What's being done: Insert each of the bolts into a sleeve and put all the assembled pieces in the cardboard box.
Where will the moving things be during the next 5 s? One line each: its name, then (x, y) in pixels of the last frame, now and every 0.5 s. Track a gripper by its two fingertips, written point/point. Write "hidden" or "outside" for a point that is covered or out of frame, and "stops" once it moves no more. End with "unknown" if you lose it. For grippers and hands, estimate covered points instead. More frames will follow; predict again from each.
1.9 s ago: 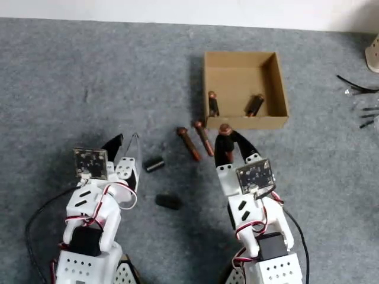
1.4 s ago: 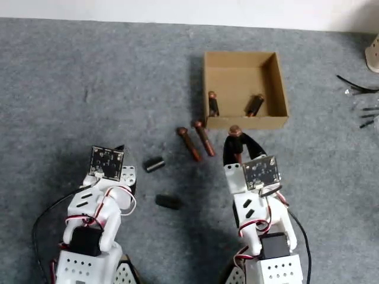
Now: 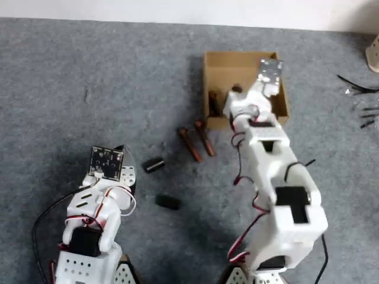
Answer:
copper bolt: (237, 97) (242, 98) (234, 102) (225, 104) (222, 105) (222, 105) (222, 105) (222, 105) hidden (222, 105) (222, 105)
black sleeve: (237, 97) hidden (228, 103) (224, 103) (221, 104) (221, 104) (221, 104) (221, 104) hidden (221, 104) (221, 104)
left gripper: (123, 146)/(126, 147) (123, 146)/(126, 147) (123, 146)/(126, 147) (107, 142)/(111, 143) (95, 139)/(99, 140) (95, 138)/(98, 140) (95, 138)/(98, 140) (95, 138)/(98, 140) (95, 138)/(98, 140) (95, 138)/(98, 140) (86, 137)/(90, 137)
right gripper: (232, 98)/(243, 96) (236, 99)/(249, 98) (234, 100)/(251, 99) (211, 119)/(229, 114) (185, 141)/(201, 133) (175, 150)/(191, 140) (187, 139)/(204, 131) (191, 133)/(208, 126) (191, 136)/(208, 129) (183, 143)/(199, 134) (152, 172)/(168, 154)

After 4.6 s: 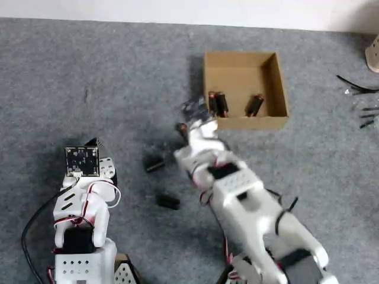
left gripper: (95, 138)/(98, 140) (86, 137)/(90, 137) (85, 136)/(89, 135) (85, 136)/(89, 135) (85, 136)/(89, 136) (85, 136)/(89, 137) (85, 136)/(89, 137) (85, 136)/(89, 137) (85, 136)/(89, 137) (93, 137)/(97, 138) (115, 142)/(119, 142)
right gripper: (182, 144)/(198, 134) (152, 172)/(168, 153) (151, 171)/(168, 147) (150, 170)/(164, 149) (151, 167)/(162, 156) (166, 163)/(176, 152) (170, 162)/(180, 152) (167, 163)/(177, 152) (165, 162)/(174, 152) (173, 161)/(183, 151) (198, 158)/(209, 151)

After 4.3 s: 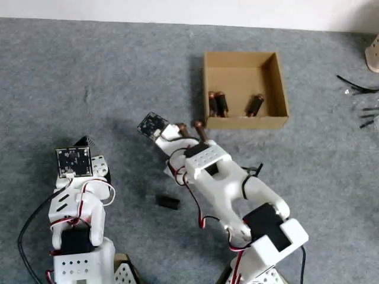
left gripper: (85, 136)/(89, 137) (107, 140)/(111, 141) (129, 144)/(133, 145) (149, 149)/(153, 149) (161, 150)/(166, 149) (167, 142)/(176, 142) (172, 134)/(185, 134) (175, 132)/(189, 132) (177, 132)/(189, 132) (177, 133)/(186, 133) (179, 129)/(187, 130)
right gripper: (165, 162)/(174, 151) (190, 159)/(201, 151) (215, 156)/(227, 151) (232, 150)/(245, 146) (234, 143)/(248, 140) (234, 143)/(248, 140) (234, 143)/(248, 140) (234, 143)/(248, 140) (234, 143)/(248, 140) (234, 143)/(248, 140) (224, 144)/(238, 140)

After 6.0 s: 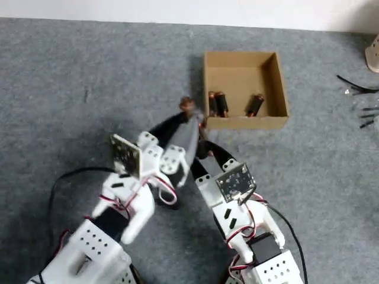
copper bolt: (188, 114) (192, 121) (194, 133) (207, 147) (217, 143) (229, 140) (241, 141) (246, 133) (245, 96) (241, 92) (240, 99)
black sleeve: (201, 149) (201, 149) (201, 149) (206, 147) (217, 144) (229, 142) (241, 142) (246, 133) (245, 96) (241, 90) (240, 97)
left gripper: (187, 115)/(195, 117) (190, 121)/(200, 122) (193, 134)/(202, 135) (188, 138)/(214, 149) (164, 137)/(185, 142) (140, 136)/(154, 136) (121, 135)/(125, 135) (117, 134)/(121, 135) stops
right gripper: (193, 149)/(205, 141) (193, 149)/(205, 141) (194, 149)/(206, 142) (199, 144)/(212, 138) (210, 140)/(223, 135) (221, 137)/(234, 134) (234, 138)/(247, 135) (238, 130)/(252, 128) (237, 97)/(251, 96) (235, 93)/(248, 92) (233, 96)/(253, 96)

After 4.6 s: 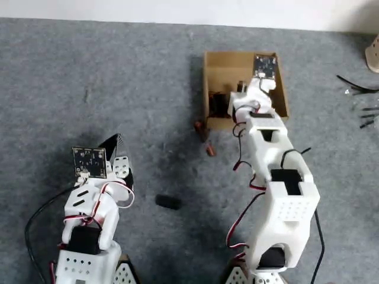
copper bolt: (240, 95) (240, 100) (240, 100) (233, 101) stops
black sleeve: (240, 93) (240, 98) hidden (230, 98) stops
black sleeve: (168, 202) (168, 202) (168, 202) (168, 202) hidden hidden hidden hidden hidden hidden (223, 170)
left gripper: (117, 134)/(121, 134) (117, 134)/(121, 134) (117, 134)/(121, 134) (101, 132)/(104, 132) (94, 131)/(98, 131) (94, 131)/(98, 131) (94, 131)/(98, 131) (94, 131)/(98, 131) (94, 131)/(98, 131) (94, 131)/(98, 131) (122, 134)/(126, 134)
right gripper: (234, 96)/(247, 95) (233, 96)/(255, 96) (238, 92)/(259, 92) (191, 157)/(210, 146) (168, 195)/(186, 172) (163, 206)/(180, 180) (162, 207)/(175, 188) (162, 207)/(170, 195) (172, 193)/(181, 183) (182, 180)/(192, 170) (207, 172)/(219, 166)

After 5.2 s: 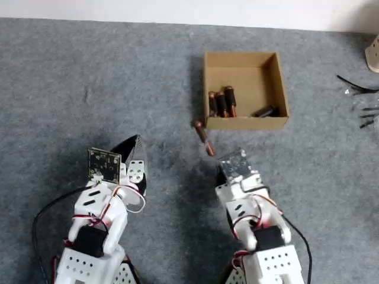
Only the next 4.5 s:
copper bolt: (204, 138) (204, 138) (204, 138) (204, 138) hidden (204, 138) (204, 138) (198, 140) (193, 141) (190, 122)
black sleeve: (223, 170) (229, 154) (229, 154) (230, 154) (232, 153) (238, 151) (238, 151) (238, 151) (238, 151) (228, 150)
left gripper: (136, 135)/(140, 135) (159, 145)/(163, 146) (166, 144)/(174, 144) (181, 141)/(192, 143) (194, 133)/(206, 135) (198, 130)/(210, 133) (197, 131)/(205, 131) (193, 130)/(201, 130) (189, 128)/(197, 128) (187, 118)/(195, 119)
right gripper: (219, 170)/(231, 165) (223, 157)/(235, 151) (223, 157)/(235, 151) (223, 156)/(236, 151) (226, 155)/(239, 150) (232, 153)/(244, 149) (232, 153)/(244, 149) (232, 153)/(244, 149) (232, 153)/(244, 149) (221, 152)/(234, 147)

